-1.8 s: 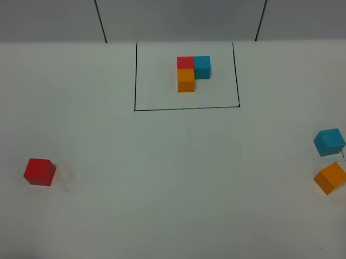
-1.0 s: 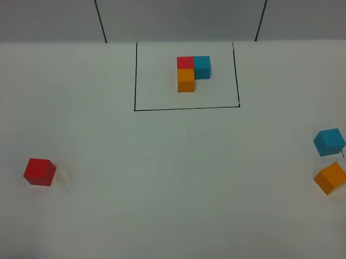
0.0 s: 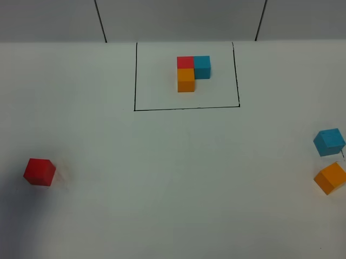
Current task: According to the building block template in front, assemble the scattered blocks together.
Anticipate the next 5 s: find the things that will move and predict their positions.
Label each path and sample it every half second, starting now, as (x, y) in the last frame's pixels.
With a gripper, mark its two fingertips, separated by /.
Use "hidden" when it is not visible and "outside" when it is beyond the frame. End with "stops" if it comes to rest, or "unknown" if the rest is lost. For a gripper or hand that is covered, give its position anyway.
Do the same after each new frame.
red cube: (40, 172) (40, 172) (40, 172) (40, 172) (40, 172) (43, 159) (46, 148) hidden hidden hidden hidden
left gripper: outside outside (3, 162)/(48, 159) (6, 167)/(51, 165) (10, 171)/(54, 172) (21, 158)/(56, 160) (48, 148)/(71, 149) (141, 150)/(148, 137) (178, 148)/(186, 136) (180, 157)/(187, 145) (177, 161)/(187, 147)

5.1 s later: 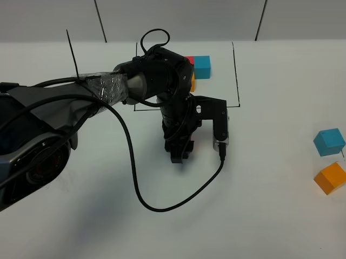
left gripper: (177, 161)/(187, 147) (181, 129)/(195, 122) (110, 73)/(122, 56) outside outside outside outside outside outside outside outside

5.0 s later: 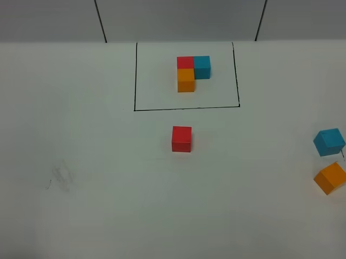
blue cube: (329, 142) (329, 142) (329, 142) (329, 142) (329, 142) (329, 142) (329, 142) (329, 142) (330, 142) (313, 134) (268, 126)
right gripper: outside outside outside outside (341, 125)/(345, 124) (329, 125)/(345, 122) (317, 131)/(345, 125) (312, 146)/(345, 137) (317, 150)/(343, 139) (305, 145)/(320, 131) (266, 146)/(272, 126)

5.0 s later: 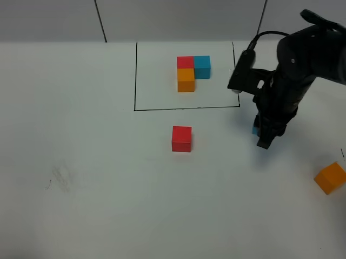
blue cube: (264, 126) (233, 129) (214, 133) (210, 134) (206, 136) (202, 137) (200, 138) (198, 139) stops
right gripper: (263, 147)/(267, 127) (238, 151)/(235, 131) (223, 156)/(217, 136) (220, 157)/(214, 137) (216, 158)/(210, 138) (213, 159)/(206, 139) (211, 161)/(205, 138) (209, 164)/(205, 136) (236, 133)/(225, 112) (283, 153)/(286, 133) (329, 189)/(345, 168)

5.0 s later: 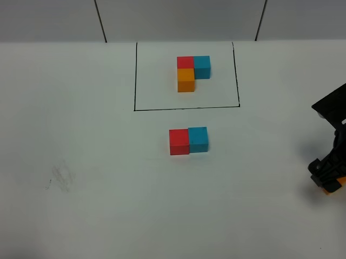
orange cube: (330, 178) (330, 178) (330, 178) (329, 167) (301, 168) (250, 180) (204, 188) (182, 177) (177, 170) (174, 165) (175, 162)
right gripper: (331, 190)/(345, 169) (328, 192)/(345, 170) (325, 195)/(344, 170) (323, 178)/(339, 162) (292, 177)/(311, 167) (238, 186)/(263, 183) (189, 193)/(219, 193) (167, 181)/(197, 179) (162, 174)/(191, 172) (161, 169)/(188, 168) (161, 167)/(189, 166)

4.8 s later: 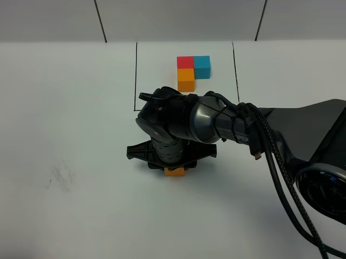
orange cube: (175, 163) (177, 159) (178, 159) stops
right gripper: (161, 168)/(188, 167) (163, 164)/(190, 163) (164, 164)/(191, 164) (164, 163)/(191, 164) (165, 163)/(192, 163) (163, 163)/(193, 163) (157, 161)/(198, 160) (153, 135)/(201, 131) (163, 85)/(192, 79) outside outside

